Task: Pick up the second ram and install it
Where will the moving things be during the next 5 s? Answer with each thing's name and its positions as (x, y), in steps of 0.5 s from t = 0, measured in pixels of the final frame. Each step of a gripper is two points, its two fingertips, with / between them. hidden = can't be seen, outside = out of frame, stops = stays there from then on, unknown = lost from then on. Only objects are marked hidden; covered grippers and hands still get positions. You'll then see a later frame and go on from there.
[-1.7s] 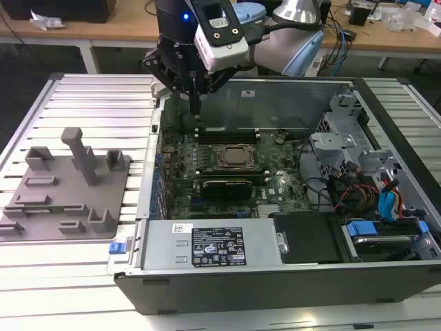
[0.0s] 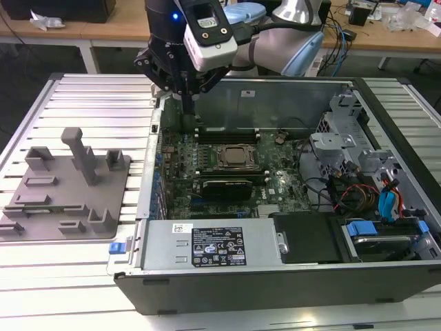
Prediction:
gripper: (184, 125)/(184, 125) (179, 126)/(179, 126) (173, 126)/(173, 126) (168, 126)/(168, 126) (162, 126)/(162, 126) (149, 126)/(149, 126) (138, 127)/(138, 127) (128, 127)/(128, 127) (117, 128)/(117, 128) (101, 128)/(101, 128) (92, 129)/(92, 129)

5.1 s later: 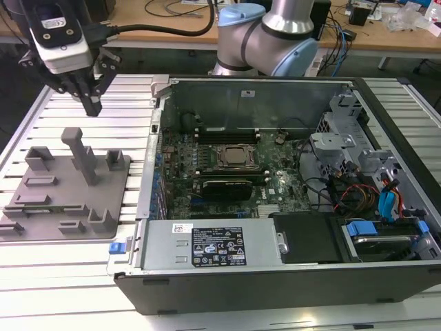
gripper: (89, 129)/(89, 129) (77, 130)/(77, 130) (67, 131)/(67, 131) (59, 135)/(59, 135) (54, 138)/(54, 138) (47, 141)/(47, 141) (40, 143)/(40, 143) (34, 146)/(34, 146) (30, 150)/(30, 150) (29, 158)/(29, 158) (27, 168)/(27, 168)

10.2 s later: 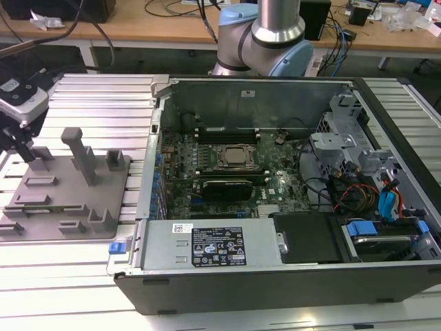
gripper: (24, 174)/(24, 174) (23, 175)/(23, 175) (23, 176)/(23, 176) (22, 176)/(22, 176) (22, 177)/(22, 177) (22, 179)/(22, 179) (22, 182)/(22, 182) (22, 182)/(22, 182) (21, 188)/(21, 188) (21, 196)/(21, 196) (22, 203)/(22, 203)

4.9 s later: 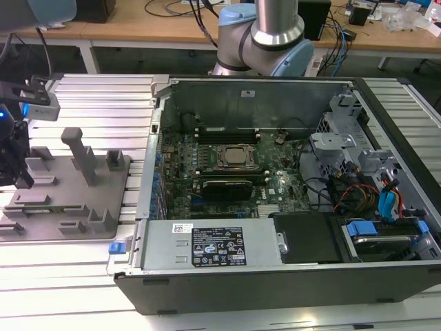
gripper: (22, 202)/(22, 202) (24, 208)/(24, 208) (27, 212)/(27, 212) (27, 215)/(27, 215) (28, 218)/(28, 218) (28, 218)/(28, 218) (30, 215)/(27, 222) (32, 215)/(28, 224) (33, 218)/(29, 227) stops

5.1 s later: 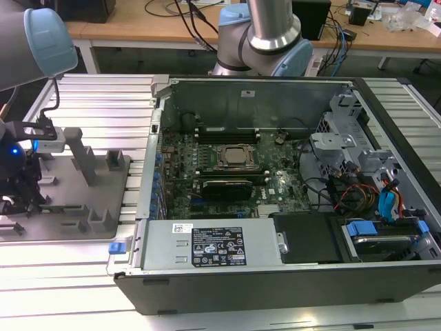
green RAM stick: (45, 210) (45, 209) (44, 208) (43, 207) (42, 205) (38, 200) (33, 194) (29, 188) (26, 184) (23, 180) (21, 177)
gripper: (34, 219)/(32, 226) (34, 221)/(32, 225) (33, 223)/(33, 223) (33, 223)/(33, 223) (30, 219)/(30, 219) (25, 214)/(25, 214) (22, 210)/(22, 210) (16, 203)/(16, 203) (13, 199)/(13, 199) (9, 195)/(9, 195) (6, 191)/(6, 191)

